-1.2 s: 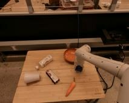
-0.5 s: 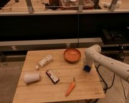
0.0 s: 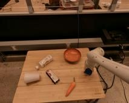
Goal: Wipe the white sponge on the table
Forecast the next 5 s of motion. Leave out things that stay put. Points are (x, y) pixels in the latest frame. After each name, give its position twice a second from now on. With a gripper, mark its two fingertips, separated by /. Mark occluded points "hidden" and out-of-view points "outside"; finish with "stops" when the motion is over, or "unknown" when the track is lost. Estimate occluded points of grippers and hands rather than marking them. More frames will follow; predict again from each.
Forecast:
sponge with dark blue end: (88, 72) (88, 78) (83, 80) (79, 76) (75, 70) (80, 72) (85, 74) (88, 76) (81, 79) (82, 76) (83, 72)
orange carrot: (71, 88) (71, 88) (71, 88) (69, 87) (66, 86) stops
robot's right gripper: (87, 69)/(86, 69) (86, 74)/(86, 74) (82, 77)/(82, 77) (74, 74)/(74, 74) (74, 68)/(73, 68) (79, 65)/(78, 65) (87, 68)/(86, 68) (87, 74)/(86, 74) (79, 77)/(79, 77) (74, 73)/(74, 73) (76, 67)/(75, 67)

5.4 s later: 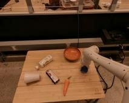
sponge with dark blue end: (84, 69) (88, 75) (84, 82) (76, 79) (76, 73) (82, 70) (87, 74) (88, 80) (79, 81) (76, 75) (79, 71)
robot's right gripper: (83, 67)/(82, 67) (87, 72)/(86, 72) (82, 79)/(81, 79) (74, 77)/(73, 77) (73, 70)/(72, 70) (80, 67)/(79, 67) (89, 71)/(88, 71) (86, 78)/(86, 78) (77, 79)/(76, 79) (73, 72)/(72, 72) (80, 68)/(79, 68)

